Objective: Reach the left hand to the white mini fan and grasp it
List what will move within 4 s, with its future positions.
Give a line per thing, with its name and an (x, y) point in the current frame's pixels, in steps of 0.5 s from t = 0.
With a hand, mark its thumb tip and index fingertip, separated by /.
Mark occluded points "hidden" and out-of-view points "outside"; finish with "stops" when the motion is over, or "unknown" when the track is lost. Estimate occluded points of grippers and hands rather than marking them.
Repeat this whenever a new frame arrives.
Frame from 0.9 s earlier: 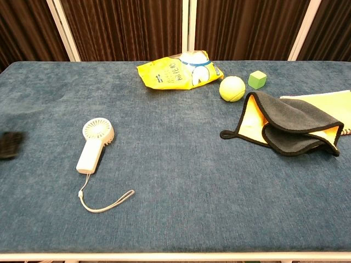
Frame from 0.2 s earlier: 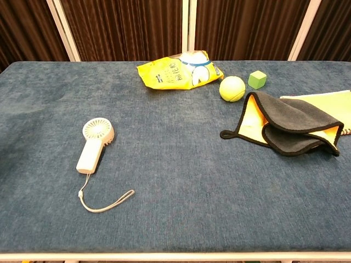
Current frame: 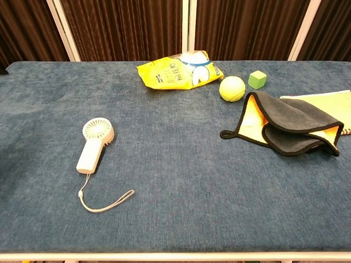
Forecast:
left robot hand: (0, 90)/(8, 73) (24, 170)/(62, 127) (49, 177)/(84, 139) (56, 174)/(89, 138) (61, 175)/(94, 140) (63, 174)/(94, 139) (61, 176)/(94, 141) (64, 179)/(95, 144) (63, 174)/(93, 139)

